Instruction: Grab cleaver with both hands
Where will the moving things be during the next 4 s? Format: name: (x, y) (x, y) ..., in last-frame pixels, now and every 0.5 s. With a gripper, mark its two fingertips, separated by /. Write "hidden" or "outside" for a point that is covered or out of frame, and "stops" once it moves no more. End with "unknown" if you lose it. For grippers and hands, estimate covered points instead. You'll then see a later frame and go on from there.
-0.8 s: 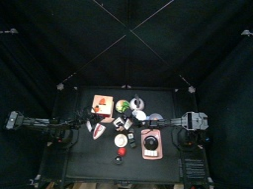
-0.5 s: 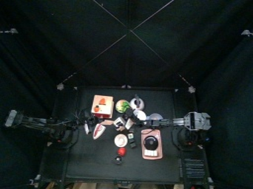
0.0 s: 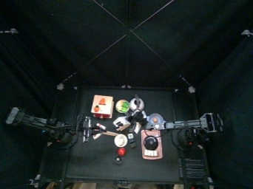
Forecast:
small cleaver: (108, 133) (110, 137) (111, 136) (112, 134) (113, 134) (111, 134) (109, 136) (116, 138) (118, 138)
left gripper: (102, 133)/(103, 131) (106, 137)/(106, 135) (107, 135)/(107, 134) (108, 134)/(108, 132) (109, 133)/(109, 131) (107, 134)/(108, 132) (104, 135)/(105, 133) (111, 137)/(111, 135) (112, 136)/(113, 134)
right gripper: (129, 126)/(128, 116) (129, 137)/(130, 129) (129, 137)/(130, 129) (129, 138)/(130, 130) (130, 138)/(131, 130) (131, 139)/(132, 130) (131, 139)/(132, 131) (126, 142)/(128, 134) (124, 143)/(127, 136)

